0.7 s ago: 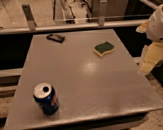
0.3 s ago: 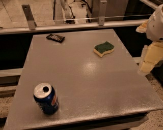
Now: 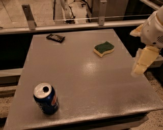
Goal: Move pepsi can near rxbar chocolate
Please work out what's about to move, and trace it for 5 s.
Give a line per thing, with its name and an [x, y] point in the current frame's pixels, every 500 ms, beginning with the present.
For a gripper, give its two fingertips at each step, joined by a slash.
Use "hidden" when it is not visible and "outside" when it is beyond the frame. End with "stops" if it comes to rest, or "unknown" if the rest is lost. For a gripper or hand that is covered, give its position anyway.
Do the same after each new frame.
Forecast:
blue pepsi can: [47, 99] [47, 99] [47, 99] [47, 99] [47, 99] [47, 99] [47, 99] [47, 99] [47, 99] [47, 94] [55, 87]
robot gripper: [131, 34]/[134, 75] [111, 46]/[114, 85] [102, 51]/[106, 89] [100, 53]/[104, 91] [90, 58]/[95, 98] [76, 63]/[79, 107] [58, 68]/[57, 113] [51, 71]/[47, 114] [43, 75]/[37, 115] [40, 80]/[36, 103] [47, 74]/[44, 94]

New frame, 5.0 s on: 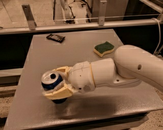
blue pepsi can: [55, 87] [71, 72] [87, 58] [89, 57] [98, 52] [108, 48] [114, 47] [119, 47] stops
robot gripper: [47, 74]/[44, 94] [64, 60]/[61, 80] [82, 45]/[78, 65] [84, 45]/[80, 64] [94, 40]/[90, 58] [106, 37]/[100, 52] [114, 37]/[107, 49] [120, 37]/[112, 47] [121, 38]/[112, 47] [120, 37]/[112, 49] [120, 36]/[111, 54]

